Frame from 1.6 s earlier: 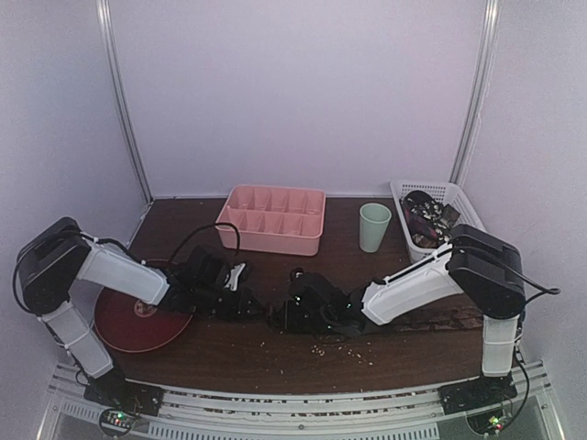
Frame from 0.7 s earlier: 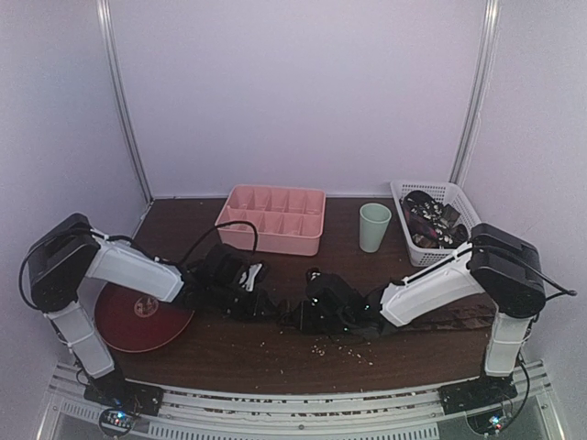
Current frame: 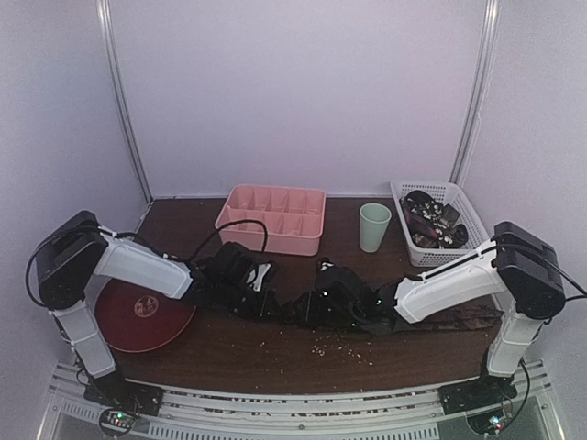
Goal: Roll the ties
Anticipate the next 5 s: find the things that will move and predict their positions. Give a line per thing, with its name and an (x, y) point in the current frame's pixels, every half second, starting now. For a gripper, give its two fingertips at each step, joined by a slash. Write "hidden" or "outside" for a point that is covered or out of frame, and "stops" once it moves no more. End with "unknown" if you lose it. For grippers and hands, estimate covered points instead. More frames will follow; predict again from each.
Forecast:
dark brown patterned tie: (392, 317) (390, 317) (389, 317) (389, 317) (385, 317) (379, 317) stops
left gripper: (283, 315)/(283, 312) (281, 315)/(281, 311) (279, 315)/(280, 311) (280, 314)/(281, 310) (271, 308)/(272, 305) (262, 302)/(263, 299) (273, 302)/(274, 299) (276, 303)/(278, 300) (276, 300)/(278, 297) (276, 298)/(278, 296) (280, 305)/(282, 302)

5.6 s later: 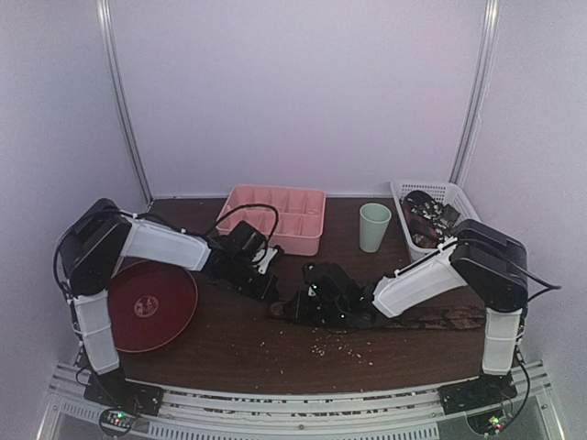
dark brown patterned tie: (377, 317) (376, 317) (376, 317) (377, 317) (383, 317) (384, 317) (387, 317) (393, 317) (398, 317) (401, 317) (403, 317)
left gripper: (277, 302)/(280, 300) (269, 293)/(272, 290) (260, 303)/(262, 300) (269, 311)/(270, 307) (274, 310)/(275, 306) (276, 311)/(277, 307) (280, 310)/(281, 306) (288, 307)/(289, 303) (296, 305)/(297, 302) (305, 306)/(306, 302) (313, 309)/(314, 305)
right gripper: (283, 316)/(284, 307) (283, 315)/(283, 306) (282, 315)/(283, 306) (285, 315)/(285, 306) (290, 316)/(291, 307) (292, 316)/(293, 307) (296, 316)/(297, 307) (302, 317)/(303, 307) (308, 317)/(309, 308) (320, 314)/(320, 304) (330, 311)/(329, 299)

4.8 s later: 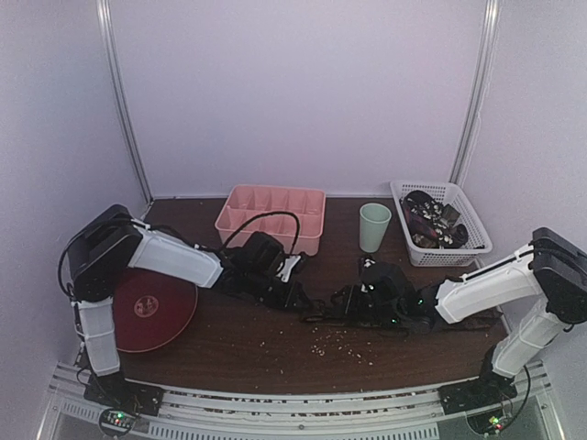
dark brown patterned tie: (403, 317) (403, 317) (395, 317) (388, 316) (387, 316) (387, 316) (387, 316) (386, 316) (381, 316) stops
left gripper: (312, 309)/(313, 305) (315, 310)/(316, 306) (301, 297)/(303, 293) (287, 295)/(291, 291) (286, 315)/(292, 303) (296, 322)/(302, 307) (303, 321)/(307, 308) (306, 319)/(308, 308) (282, 299)/(286, 294) (262, 301)/(267, 299) (267, 314)/(271, 311)
right gripper: (333, 310)/(332, 297) (324, 314)/(325, 303) (313, 315)/(314, 305) (307, 314)/(308, 305) (306, 314)/(307, 305) (306, 314)/(307, 305) (306, 314)/(307, 305) (305, 315)/(306, 305) (299, 316)/(299, 307) stops

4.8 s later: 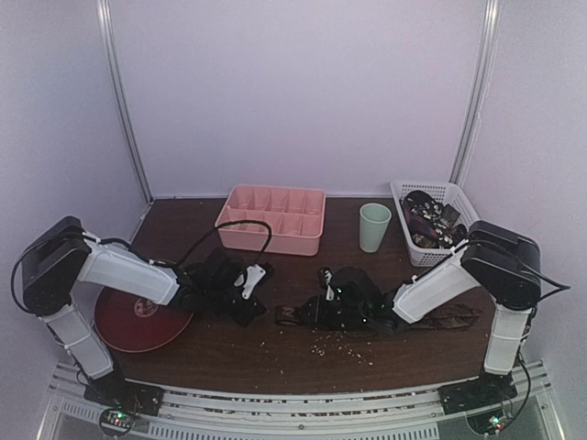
dark brown patterned tie: (378, 316) (380, 316) (381, 316) (383, 316) (385, 316) (387, 316) (388, 316) (389, 316) (391, 316) stops
left gripper: (263, 313)/(267, 309) (274, 317)/(277, 313) (279, 318)/(281, 314) (284, 318)/(286, 315) (289, 313)/(290, 310) (292, 314)/(294, 310) (292, 314)/(294, 311) (295, 312)/(297, 308) (298, 311)/(300, 307) (301, 310)/(303, 307) (304, 308)/(306, 305)
right gripper: (296, 317)/(297, 308) (297, 317)/(298, 308) (300, 317)/(301, 308) (302, 316)/(303, 307) (305, 316)/(306, 307) (308, 317)/(309, 308) (310, 317)/(311, 308) (311, 317)/(312, 308) (313, 318)/(314, 308) (317, 318)/(318, 308) (325, 317)/(325, 305)

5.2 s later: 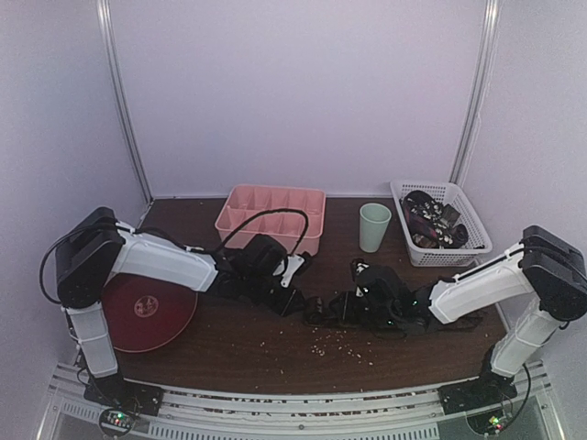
dark brown patterned tie: (395, 316) (396, 316) (396, 316) (394, 316) (388, 316) (380, 315) stops
left gripper: (306, 307)/(308, 303) (311, 308)/(313, 304) (311, 308)/(313, 304) (302, 304)/(304, 300) (289, 302)/(291, 298) (285, 314)/(291, 306) (298, 321)/(305, 306) (309, 320)/(311, 306) (300, 317)/(305, 302) (281, 307)/(287, 299) (275, 307)/(280, 303)
right gripper: (329, 315)/(329, 302) (325, 311)/(324, 295) (322, 313)/(322, 301) (320, 315)/(321, 304) (317, 315)/(318, 305) (309, 315)/(310, 306) stops

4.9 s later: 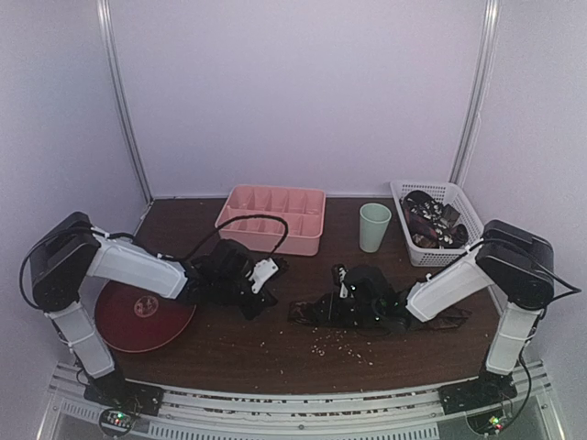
dark brown patterned tie: (380, 315) (380, 315) (382, 315) (385, 315) (388, 315) (389, 315) (390, 315) (391, 315) stops
left gripper: (272, 304)/(278, 301) (281, 314)/(286, 311) (291, 315)/(294, 311) (297, 313)/(300, 308) (303, 311)/(306, 306) (306, 310)/(309, 306) (308, 308)/(311, 304) (312, 306)/(315, 302) (316, 305)/(319, 302) (324, 306)/(326, 302) (331, 308)/(334, 304)
right gripper: (311, 315)/(312, 306) (311, 315)/(312, 306) (314, 314)/(315, 305) (318, 314)/(319, 305) (323, 315)/(324, 305) (326, 315)/(327, 306) (328, 315)/(329, 306) (332, 315)/(333, 306) (337, 315)/(337, 306) (341, 313)/(340, 301) (343, 311)/(340, 296)

